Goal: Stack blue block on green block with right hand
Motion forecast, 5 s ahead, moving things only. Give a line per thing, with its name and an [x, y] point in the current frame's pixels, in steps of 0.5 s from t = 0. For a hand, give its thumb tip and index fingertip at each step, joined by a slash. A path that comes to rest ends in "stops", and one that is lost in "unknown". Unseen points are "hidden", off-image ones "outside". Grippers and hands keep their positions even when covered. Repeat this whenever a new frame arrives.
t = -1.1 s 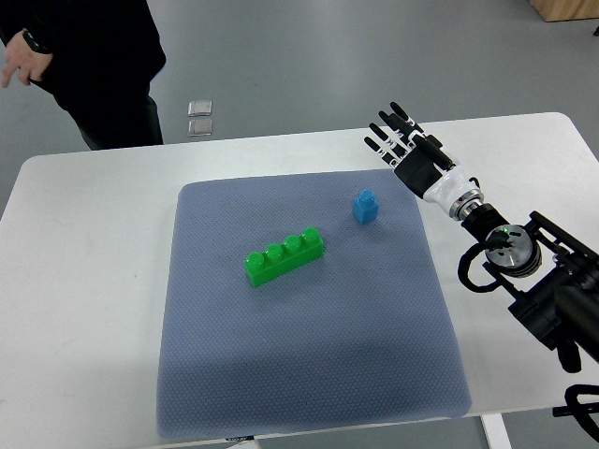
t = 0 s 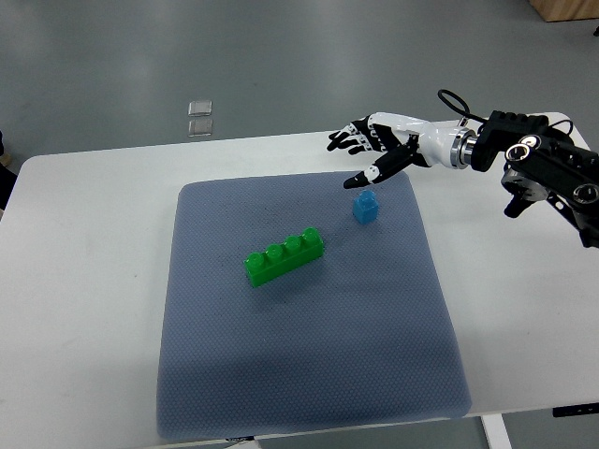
blue block: [366, 208] [366, 208] [366, 208] [366, 208] [366, 208] [366, 208] [366, 208] [346, 201] [317, 201] [294, 210] [287, 220]
robot hand: [344, 185]/[328, 149] [356, 203]/[333, 171] [371, 214]/[349, 184] [369, 216]/[349, 193] [372, 216]/[354, 197] [372, 213]/[356, 197] [368, 214]/[353, 199] [351, 208]/[332, 193] [321, 209]/[301, 194] [299, 218]/[279, 202] [292, 228]/[272, 212]

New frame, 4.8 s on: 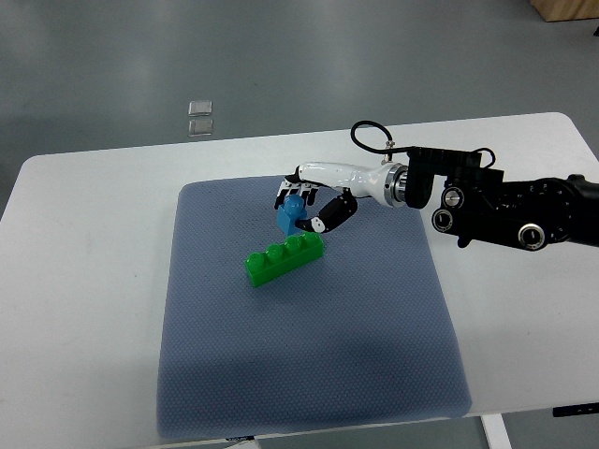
blue block: [291, 215] [282, 226] [287, 234] [288, 238] [289, 235] [289, 237] stops
robot hand: [296, 224]/[276, 208] [286, 235]/[266, 219] [291, 242]/[271, 226] [291, 247]/[273, 231] [291, 245]/[273, 228] [291, 246]/[273, 229] [293, 251]/[276, 234] [295, 253]/[277, 235] [299, 253]/[278, 230] [306, 189]/[293, 156] [318, 124]/[315, 85]

